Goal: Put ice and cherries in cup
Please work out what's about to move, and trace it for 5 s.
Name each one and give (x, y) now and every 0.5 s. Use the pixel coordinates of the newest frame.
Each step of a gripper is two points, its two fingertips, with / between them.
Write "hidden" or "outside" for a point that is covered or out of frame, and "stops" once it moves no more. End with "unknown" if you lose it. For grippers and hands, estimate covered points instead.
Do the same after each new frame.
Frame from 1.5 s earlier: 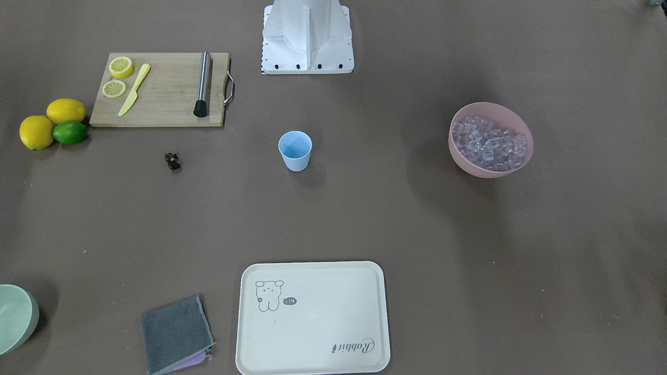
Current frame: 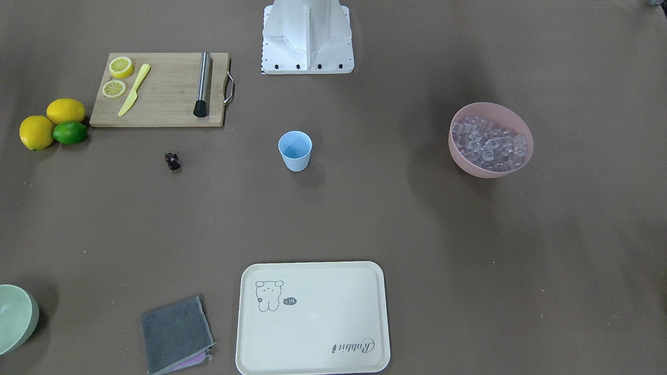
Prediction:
robot's left gripper: outside outside outside (639, 113)/(598, 105) (564, 121)/(529, 118) (510, 117)/(479, 119) (498, 127)/(471, 130) (485, 131)/(465, 134) (485, 136)/(467, 138) (483, 138)/(469, 140) (478, 136)/(470, 137)

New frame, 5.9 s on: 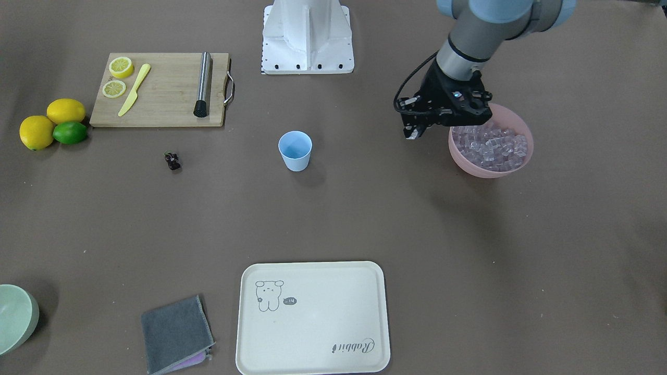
clear ice cube: (413, 134) (356, 138) (301, 141) (299, 144) (298, 147) (296, 151) stops
robot's left gripper: (417, 136)/(408, 136) (340, 146)/(331, 146) (306, 144)/(297, 145) (304, 145)/(294, 145) (317, 144)/(288, 144) (401, 141)/(372, 138) (482, 133)/(453, 129) (503, 131)/(475, 130) (494, 142)/(469, 142) (480, 141)/(461, 141) (469, 137)/(469, 137)

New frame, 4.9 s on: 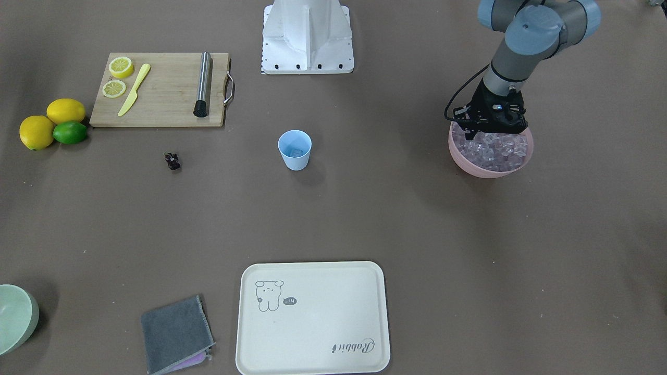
clear ice cube: (475, 146) (475, 146) (475, 146) (475, 146) (476, 144) (456, 138) (373, 129) (322, 128) (305, 138) (298, 151) (297, 154)
robot's left gripper: (469, 138)/(469, 138) (476, 138)/(475, 138) (485, 142)/(462, 141) (484, 145)/(464, 144) (480, 144)/(470, 143) (466, 131)/(455, 131) (376, 122)/(365, 122) (321, 130)/(310, 130) (309, 131)/(298, 131) (304, 138)/(293, 137) (333, 144)/(305, 142)

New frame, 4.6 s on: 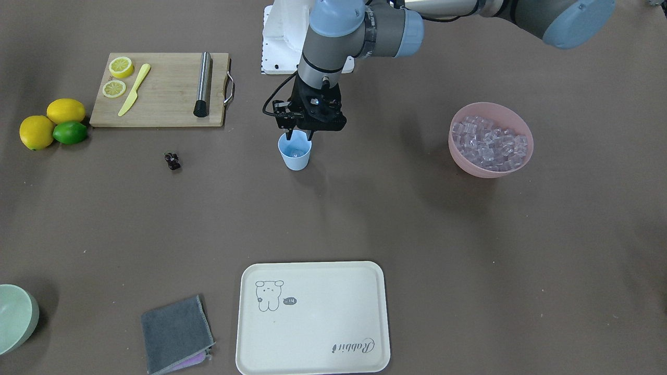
clear ice cube: (487, 153) (487, 153) (487, 153) (487, 153) (487, 153) (487, 153) (485, 149) (484, 145) (455, 140) (394, 136) (332, 131)
robot's left gripper: (306, 139)/(292, 139) (351, 141)/(324, 139) (452, 139)/(424, 134) (504, 138)/(477, 135) (505, 146)/(480, 146) (499, 154)/(475, 154) (498, 156)/(478, 156) (491, 153)/(482, 153) (477, 134)/(468, 134) (401, 125)/(392, 125) (324, 124)/(315, 124)

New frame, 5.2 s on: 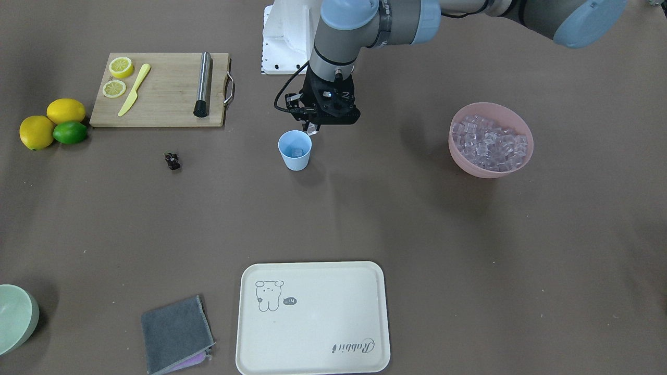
clear ice cube: (312, 129) (305, 142) (300, 150) stops
dark cherries: (172, 160) (172, 160) (172, 160) (172, 160) (177, 157) (182, 154) (227, 140) (268, 127) (288, 125) (294, 133) (290, 151)
robot's left gripper: (316, 129)/(307, 129) (308, 139)/(299, 140) (317, 142)/(292, 142) (333, 139)/(296, 139) (337, 139)/(300, 139) (347, 134)/(310, 134) (395, 123)/(358, 120) (413, 125)/(377, 121) (414, 124)/(378, 120) (416, 124)/(380, 120) (429, 130)/(392, 125)
robot's right gripper: outside (45, 134)/(8, 147) (135, 148)/(99, 157) (182, 151)/(151, 157) (175, 155)/(167, 157) (174, 152)/(173, 152) (227, 131)/(226, 131) (276, 114)/(275, 114) (290, 113)/(289, 113) (300, 121)/(299, 121) (305, 128)/(292, 129)

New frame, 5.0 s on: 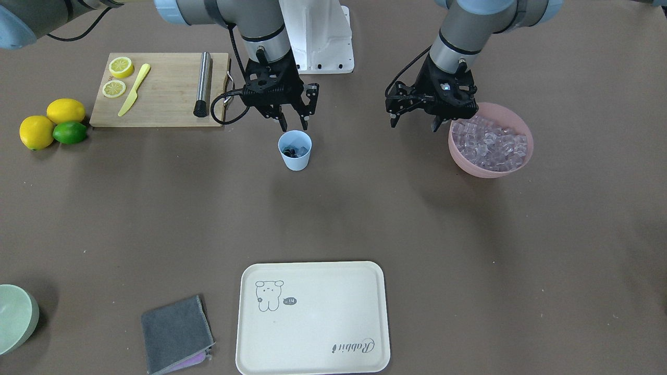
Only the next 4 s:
robot's left gripper: (431, 130)/(393, 126) (491, 142)/(451, 135) (616, 139)/(574, 129) outside/(659, 113) outside outside stops
robot's right gripper: (305, 128)/(291, 129) (248, 142)/(207, 145) (68, 161)/(20, 172) outside outside outside outside stops

